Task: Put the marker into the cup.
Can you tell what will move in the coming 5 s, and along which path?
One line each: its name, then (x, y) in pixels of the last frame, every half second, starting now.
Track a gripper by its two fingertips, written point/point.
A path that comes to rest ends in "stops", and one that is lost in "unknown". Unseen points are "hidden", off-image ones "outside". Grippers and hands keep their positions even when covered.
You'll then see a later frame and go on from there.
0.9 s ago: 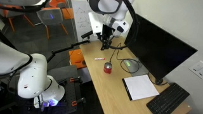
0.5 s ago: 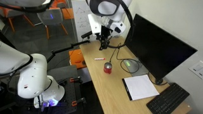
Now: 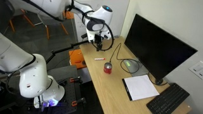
white marker with red cap: (100, 59) (100, 59) (100, 59) (100, 59) (100, 59) (109, 57) (112, 55) (112, 56) (111, 58) (111, 59) (111, 62)
gripper: (98, 51)/(96, 44) (98, 61)/(97, 54) (100, 61)/(99, 55) (102, 61)/(102, 58) (102, 60)/(102, 58) (112, 58)/(111, 57) (116, 54)/(115, 53) (114, 55)/(114, 54) (113, 59)/(113, 58) (113, 58)/(114, 58) (113, 60)/(114, 60)

